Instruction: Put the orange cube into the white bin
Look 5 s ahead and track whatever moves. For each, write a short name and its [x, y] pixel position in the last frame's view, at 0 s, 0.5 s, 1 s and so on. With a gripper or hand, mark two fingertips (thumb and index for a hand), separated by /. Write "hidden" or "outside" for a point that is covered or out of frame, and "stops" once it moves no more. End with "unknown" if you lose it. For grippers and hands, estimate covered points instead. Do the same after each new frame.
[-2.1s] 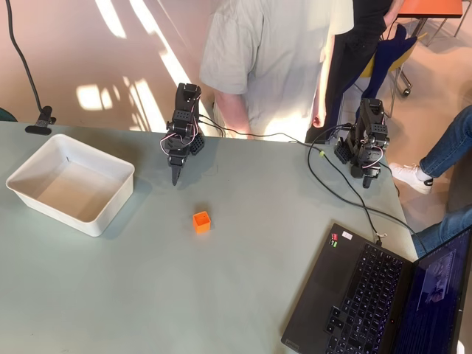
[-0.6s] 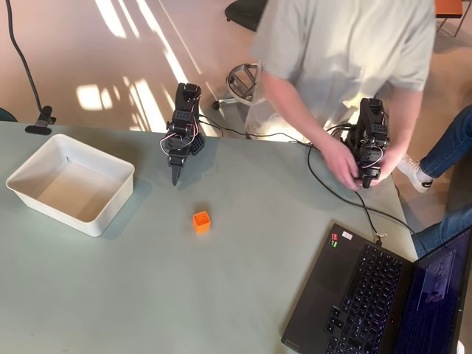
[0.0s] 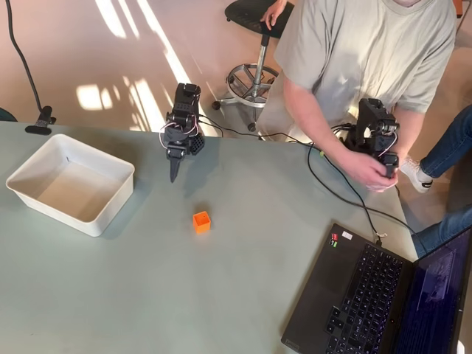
left gripper: [172, 182]/[174, 178] [195, 183]/[194, 179] [209, 202]/[207, 196] [211, 217]/[208, 210] [210, 228]/[207, 217] [206, 232]/[204, 218] [202, 235]/[200, 219] [203, 233]/[201, 218] [205, 230]/[203, 216] [205, 229]/[203, 216] [204, 226]/[202, 217]
right gripper: [390, 178]/[386, 176] [418, 185]/[413, 182] [424, 207]/[418, 201] [425, 218]/[419, 211] [421, 226]/[415, 218] [417, 229]/[411, 221] [414, 232]/[408, 223] [413, 232]/[407, 223] [413, 231]/[407, 223] [411, 231]/[406, 223] [408, 230]/[404, 222]
hand on the left: [386, 171]/[396, 181] [415, 177]/[423, 189] [423, 200]/[429, 211] [423, 211]/[430, 221] [419, 220]/[426, 230] [415, 222]/[422, 233] [411, 225]/[418, 236] [411, 225]/[416, 236] [411, 224]/[416, 234] [410, 224]/[414, 235] [408, 224]/[411, 234]
hand on the right: [383, 179]/[378, 190] [397, 168]/[398, 179] [393, 174]/[394, 185] [390, 178]/[385, 189] [387, 183]/[381, 194] [385, 185]/[379, 196] [383, 188]/[377, 197] [384, 190]/[378, 200] stops

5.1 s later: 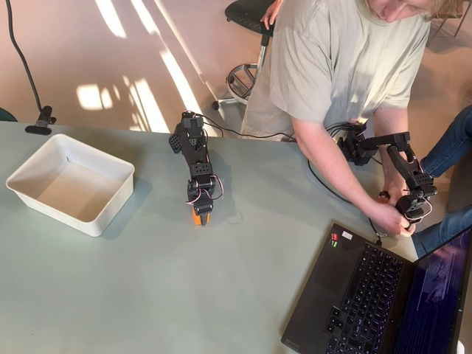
orange cube: [201, 215] [198, 216] [196, 217] [158, 203] [100, 176] [89, 183] [91, 218] stops
left gripper: [204, 226]/[202, 217] [201, 227]/[200, 218] [198, 228]/[197, 219] [155, 212]/[159, 204] [90, 183]/[103, 175] [75, 183]/[93, 177] [72, 184]/[93, 181] [143, 192]/[155, 190] [169, 204]/[173, 199] [178, 191]/[179, 186] [180, 188]/[181, 184]
right gripper: [408, 229]/[403, 222] [411, 226]/[406, 220] [413, 223]/[408, 217] [385, 203]/[383, 200] [341, 179]/[344, 180] [329, 188]/[334, 187] [342, 184]/[347, 185] [412, 192]/[407, 190] [401, 200]/[397, 195] [395, 185]/[391, 182] [382, 185]/[380, 182]
hand on the left: [408, 223]/[411, 234] [410, 220]/[413, 231] [412, 216]/[414, 228] [383, 192]/[391, 210] [339, 167]/[352, 188] [329, 179]/[338, 193] [340, 176]/[353, 191] [405, 184]/[422, 196] [397, 192]/[406, 204] [389, 179]/[400, 188] [378, 178]/[387, 190]
hand on the right: [385, 192]/[379, 202] [388, 189]/[385, 200] [392, 186]/[390, 197] [380, 178]/[376, 192] [353, 177]/[341, 194] [342, 185]/[330, 197] [353, 184]/[344, 195] [396, 171]/[396, 184] [384, 169]/[381, 180] [383, 163]/[381, 177] [387, 171]/[384, 185]

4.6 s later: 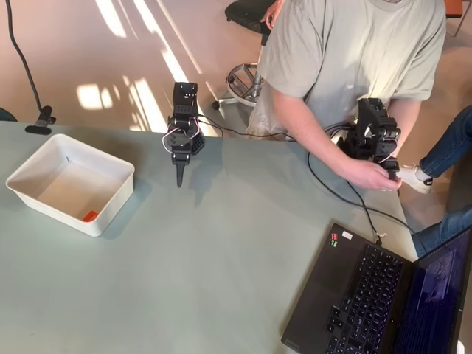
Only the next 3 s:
right gripper: [394, 181]/[390, 178] [379, 187]/[377, 183] [380, 182]/[378, 179] [376, 184]/[374, 180] [373, 184]/[371, 181] stops
hand on the left: [388, 175]/[400, 184] [376, 179]/[383, 191] [377, 176]/[383, 187] [373, 176]/[378, 187] [370, 176]/[374, 188] [363, 173]/[369, 187] [357, 171]/[365, 187]
hand on the right: [383, 162]/[381, 177] [388, 173]/[384, 187] [389, 173]/[384, 185] [385, 173]/[381, 185] [383, 173]/[379, 185] [382, 172]/[376, 185] [382, 172]/[373, 184]

